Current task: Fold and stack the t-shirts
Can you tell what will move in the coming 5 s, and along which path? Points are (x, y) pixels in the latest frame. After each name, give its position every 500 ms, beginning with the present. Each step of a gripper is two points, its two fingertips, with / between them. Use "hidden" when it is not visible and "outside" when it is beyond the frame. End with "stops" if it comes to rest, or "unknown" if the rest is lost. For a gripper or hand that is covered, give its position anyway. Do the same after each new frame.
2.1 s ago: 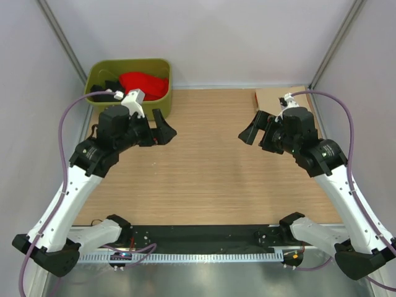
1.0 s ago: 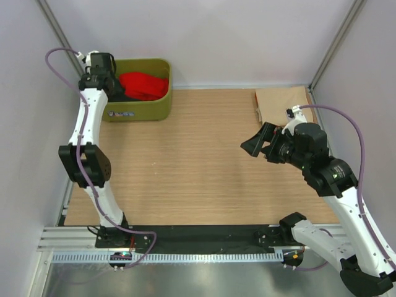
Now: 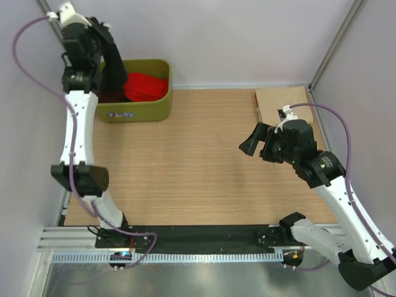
black t-shirt: (110, 61) (148, 108) (191, 179) (198, 181) (211, 170) (257, 134) (251, 150) (254, 154) (254, 155) (253, 155) (245, 152)
robot's left gripper: (107, 31)/(107, 31) (175, 122)/(176, 121) (162, 183)/(173, 178) (160, 174)/(170, 170) (166, 127)/(166, 127) (171, 150)/(177, 148) (205, 161)/(213, 159) (226, 156)/(233, 154) (226, 157)/(232, 156) (229, 146)/(230, 146) (213, 127)/(213, 127)
robot's right gripper: (241, 146)/(260, 151) (251, 152)/(271, 157) (241, 180)/(255, 184) (218, 169)/(227, 171) (236, 117)/(236, 117) (262, 131)/(262, 131) (281, 155)/(281, 155) (284, 160)/(284, 160) (283, 161)/(283, 161) (278, 165)/(278, 165) (275, 155)/(275, 155)

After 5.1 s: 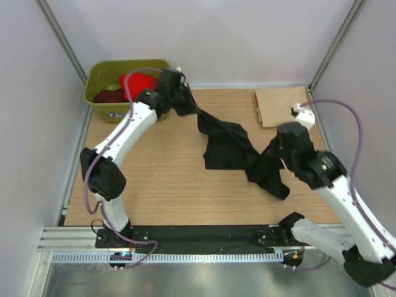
black t-shirt: (243, 152) (187, 117) (211, 148) (205, 161) (204, 163) (204, 163) (204, 163) (204, 163) (205, 162) (211, 154) (213, 148)
robot's left gripper: (200, 110)/(200, 110) (129, 44)/(129, 44) (148, 167)/(148, 167) (151, 177)/(151, 177) (150, 174)/(150, 174) (149, 171)/(149, 171) (149, 171)/(149, 171) (149, 171)/(149, 171) (148, 170)/(148, 170) (134, 133)/(134, 133) (112, 128)/(112, 128)
robot's right gripper: (272, 141)/(272, 141) (281, 76)/(281, 76) (269, 184)/(272, 186) (245, 150)/(254, 153) (235, 140)/(240, 142) (233, 143)/(236, 145) (231, 138)/(235, 141) (231, 142)/(235, 144) (233, 143)/(233, 143) (255, 119)/(255, 119) (318, 128)/(318, 128)

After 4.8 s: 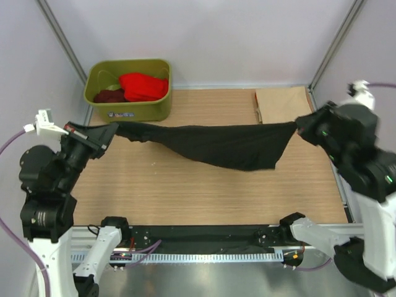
black t-shirt: (220, 144) (205, 147) (196, 123) (198, 109) (216, 157) (214, 171) (212, 155) (206, 129) (202, 169) (179, 118) (168, 64)
robot's left gripper: (116, 121)/(116, 121) (112, 94)/(112, 94) (111, 33)/(111, 33) (120, 113)/(120, 113) (143, 175)/(143, 175) (143, 171)/(143, 171) (137, 131)/(137, 131) (66, 94)/(66, 94) (78, 107)/(78, 107) (101, 38)/(101, 38) outside
robot's right gripper: (296, 118)/(296, 118) (310, 106)/(310, 106) (282, 45)/(282, 45) (312, 131)/(312, 131) (286, 192)/(286, 192) (283, 197)/(283, 197) (286, 151)/(286, 151) (337, 110)/(337, 110) (340, 122)/(340, 122) (264, 51)/(264, 51) (301, 16)/(301, 16)

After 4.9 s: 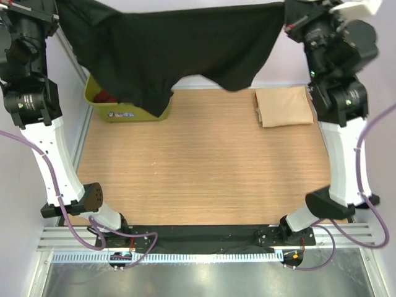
black t-shirt: (161, 51) (187, 104) (208, 153) (209, 154) (203, 131) (210, 138) (200, 116) (183, 81) (201, 123) (213, 158) (215, 168)
robot's left gripper: outside (107, 96)/(107, 96) (137, 164)/(137, 164) (135, 170)/(135, 170) (105, 104)/(105, 104) (69, 84)/(69, 84) (78, 53)/(78, 53) outside (100, 110)/(100, 110) (136, 169)/(136, 169) (141, 177)/(141, 177)
robot's right gripper: outside (282, 106)/(282, 106) (276, 177)/(276, 177) (276, 182)/(276, 182) (294, 114)/(294, 114) (374, 108)/(374, 108) (333, 63)/(333, 63) (295, 10)/(295, 10) (319, 118)/(319, 118) (299, 187)/(299, 187) (292, 195)/(292, 195)

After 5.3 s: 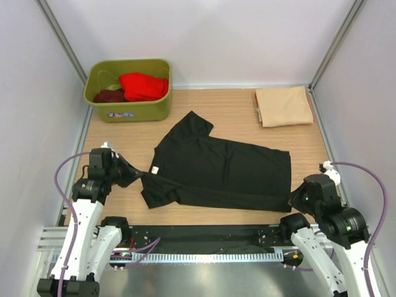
robot's left gripper: (142, 173)/(142, 173) (148, 171)/(148, 171) (154, 163)/(154, 163) (168, 162)/(168, 162) (171, 157)/(171, 157) (162, 149)/(174, 145) (144, 169)/(156, 165) (150, 172)/(159, 168) (148, 180)/(154, 177) (138, 178)/(148, 173) (149, 179)/(159, 173)
robot's right gripper: (289, 196)/(289, 196) (288, 193)/(288, 193) (290, 189)/(290, 189) (289, 195)/(289, 195) (290, 195)/(290, 195) (286, 181)/(292, 184) (273, 161)/(280, 166) (263, 156)/(270, 160) (253, 143)/(259, 147) (250, 136)/(258, 140) (286, 159)/(291, 163)

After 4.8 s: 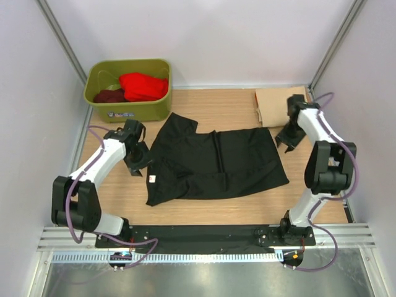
robot's left gripper: (143, 175)/(153, 169) (150, 183)/(160, 177) (148, 185)/(158, 179) (146, 181)/(157, 175) (152, 172)/(162, 166) (151, 174)/(162, 168) (151, 174)/(162, 168) (152, 163)/(163, 157) (168, 163)/(174, 158) (166, 162)/(169, 160) (165, 162)/(167, 161)
robot's right gripper: (279, 147)/(285, 152) (283, 172)/(288, 176) (292, 189)/(292, 189) (294, 181)/(298, 184) (286, 179)/(289, 182) (287, 191)/(290, 196) (290, 195)/(293, 200) (292, 178)/(294, 182) (286, 187)/(289, 191) (287, 187)/(289, 191) (290, 192)/(293, 197)

